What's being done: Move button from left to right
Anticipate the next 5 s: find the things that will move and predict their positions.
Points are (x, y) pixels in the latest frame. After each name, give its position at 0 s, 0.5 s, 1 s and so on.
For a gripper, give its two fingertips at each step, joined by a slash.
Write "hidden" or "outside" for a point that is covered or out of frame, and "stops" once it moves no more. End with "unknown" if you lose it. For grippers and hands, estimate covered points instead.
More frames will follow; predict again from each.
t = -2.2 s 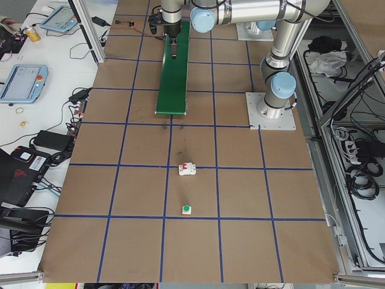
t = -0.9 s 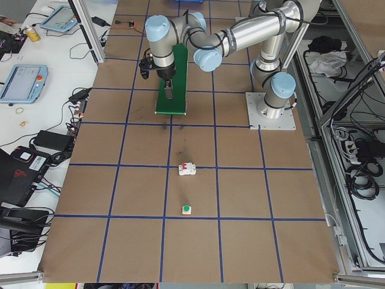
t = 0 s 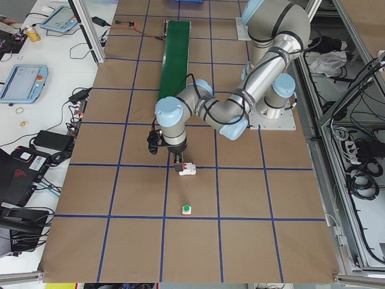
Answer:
white push button with green cap: (186, 210) (186, 210) (186, 210) (186, 210) (186, 210) (181, 200) (175, 191) (171, 167) (168, 132) (166, 98) (167, 88)
black robot gripper: (179, 172)/(179, 162) (181, 190)/(181, 179) (184, 208)/(184, 196) (185, 221)/(185, 209) (186, 219)/(186, 209) (181, 208)/(180, 200) (177, 198)/(174, 191) (174, 172)/(170, 166) (172, 134)/(166, 130) (171, 97)/(163, 94) (172, 86)/(163, 84)

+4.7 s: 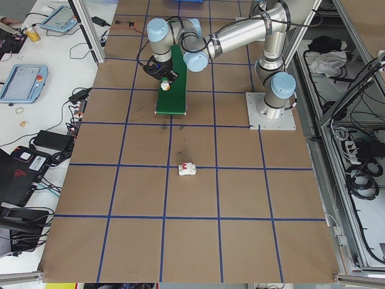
white push button with green cap: (165, 85) (168, 90) (169, 93) (169, 94) (169, 92) (170, 87) (171, 80) (172, 72) (172, 63) (173, 54) (174, 47)
black robot gripper: (170, 83)/(161, 81) (173, 87)/(163, 86) (174, 90)/(164, 88) (174, 91)/(164, 89) (175, 89)/(164, 87) (175, 83)/(165, 81) (174, 75)/(168, 71) (174, 67)/(171, 62) (175, 59)/(175, 53) (177, 50)/(178, 44) (178, 47)/(178, 41)

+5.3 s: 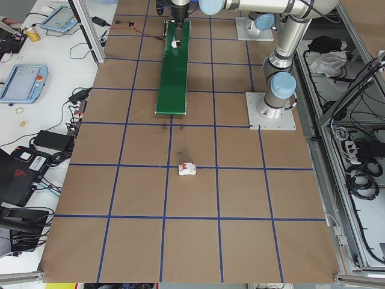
white push button with green cap: (174, 43) (175, 37) (176, 31) hidden hidden hidden hidden hidden hidden hidden hidden

